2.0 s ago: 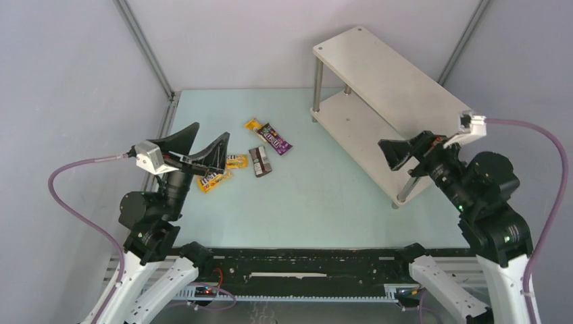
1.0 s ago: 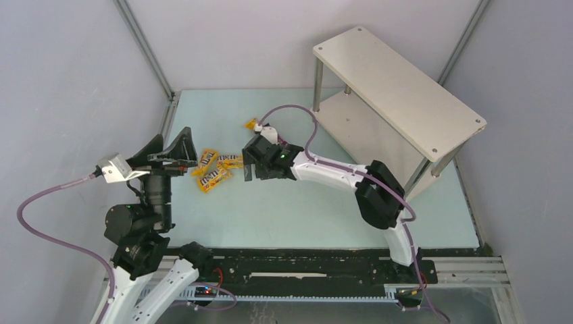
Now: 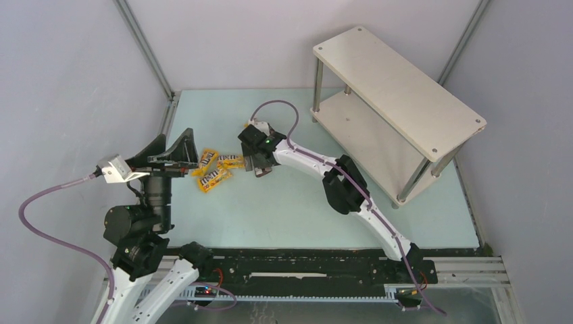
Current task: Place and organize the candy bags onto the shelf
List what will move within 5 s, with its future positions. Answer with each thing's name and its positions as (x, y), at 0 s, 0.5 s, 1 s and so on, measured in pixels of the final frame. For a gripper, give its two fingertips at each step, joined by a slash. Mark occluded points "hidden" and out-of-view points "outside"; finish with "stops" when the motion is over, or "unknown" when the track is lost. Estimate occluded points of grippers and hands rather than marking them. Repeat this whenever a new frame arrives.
right gripper: (248, 170)/(267, 169) (250, 169)/(267, 167) (253, 170)/(267, 169) (261, 172)/(269, 172) (284, 178)/(291, 179) (330, 192)/(336, 193) (383, 163)/(387, 161) (392, 164)/(395, 162) (389, 161)/(393, 160) (383, 161)/(387, 160) (387, 163)/(391, 161)

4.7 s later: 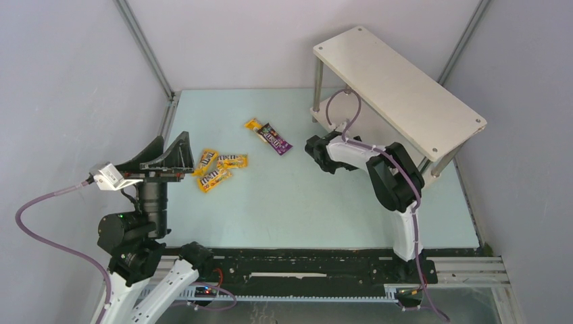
left gripper: (159, 136)/(186, 132) (160, 136)/(186, 132) (160, 136)/(186, 132) (225, 145)/(235, 145) (299, 161)/(293, 166) (346, 169)/(344, 174) (386, 175)/(389, 180) (388, 177)/(390, 183) (390, 178)/(392, 184) (386, 180)/(388, 184) (388, 178)/(388, 181)
right gripper: (383, 162)/(388, 160) (390, 165)/(395, 162) (390, 167)/(399, 165) (384, 154)/(392, 166) (388, 142)/(396, 169) (397, 145)/(405, 174) (402, 148)/(410, 177) (402, 148)/(410, 178) (400, 149)/(406, 177) (397, 149)/(403, 176) (393, 150)/(398, 177)

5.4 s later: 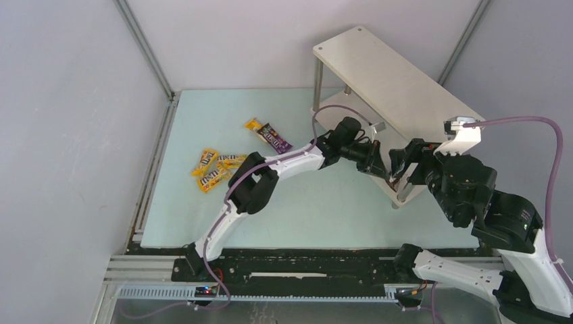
left gripper: (389, 176)/(388, 179) (387, 182)/(384, 185) (384, 179)/(381, 182) (382, 180)/(378, 182) (363, 179)/(350, 182) (300, 161)/(288, 172) (278, 143)/(273, 159) (276, 138)/(271, 161) (278, 140)/(273, 159) (280, 142)/(276, 157) (281, 144)/(278, 155)
right gripper: (390, 150)/(394, 178) (387, 151)/(391, 177) (386, 151)/(389, 177) stops

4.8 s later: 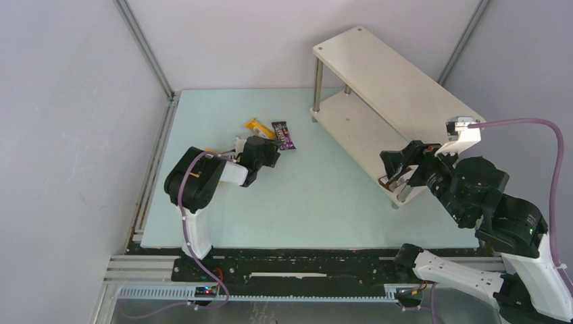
purple candy bag: (283, 135) (282, 136) (280, 137) (321, 140) (363, 147) (379, 157) (381, 162) stops
left gripper: (281, 143)/(278, 156) (282, 144)/(279, 153) (283, 145)/(280, 150) (318, 147)/(316, 152) (355, 154)/(353, 157) (369, 161)/(367, 165) (369, 164)/(367, 168) (373, 162)/(370, 166) (374, 163)/(368, 168) (376, 164)/(367, 170) (342, 171)/(329, 179)
right gripper: (381, 152)/(389, 180) (382, 152)/(391, 180) (383, 152)/(392, 180) (387, 153)/(396, 181) (391, 154)/(400, 182) (392, 156)/(402, 183) (391, 156)/(399, 182) (387, 155)/(395, 181) stops

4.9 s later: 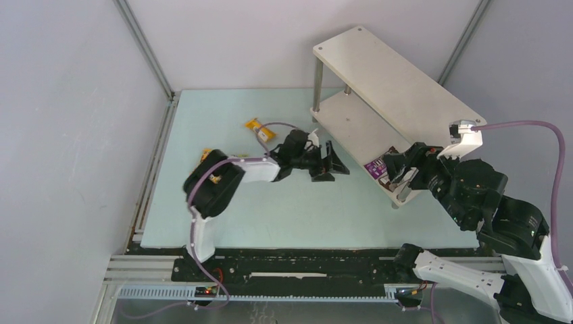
yellow candy bag: (261, 130) (261, 130) (261, 130) (261, 130) (260, 129) (259, 126) (251, 124) (259, 103) (349, 98) (418, 127) (433, 129)
left gripper: (349, 172)/(335, 180) (296, 166)/(287, 173) (257, 151)/(248, 183) (267, 137)/(262, 166) (272, 133)/(269, 154) (269, 134)/(267, 144) (254, 128)/(253, 134) (255, 105)/(255, 110) (335, 103)/(333, 108) (408, 125)/(406, 130) (422, 129)/(420, 133)
right gripper: (383, 156)/(392, 182) (379, 157)/(389, 183) (378, 156)/(388, 183) (377, 156)/(386, 183) (375, 156)/(385, 182) (377, 155)/(387, 182) (390, 155)/(399, 183) (404, 154)/(417, 186) (431, 152)/(448, 190) (447, 159)/(464, 196) (450, 160)/(466, 198)

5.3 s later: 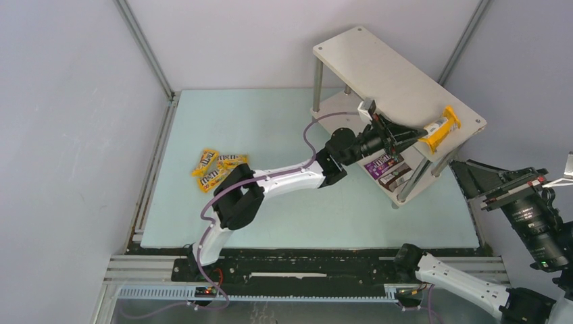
left gripper: (427, 131)/(425, 134) (422, 131)/(419, 136) (416, 132)/(411, 138) (409, 132)/(403, 140) (420, 139)/(416, 145) (429, 141)/(426, 146) (423, 149)/(420, 154) (350, 161)/(345, 167) (270, 164)/(268, 172) (214, 162)/(218, 173) (187, 160)/(195, 173)
right gripper: (451, 161)/(467, 199) (451, 163)/(468, 200) (449, 164)/(466, 201) (447, 166)/(465, 202) (446, 165)/(463, 202) (446, 165)/(464, 202) (450, 167)/(468, 204) (448, 167)/(466, 205) (439, 168)/(457, 205) (431, 168)/(448, 204) (427, 168)/(444, 204)

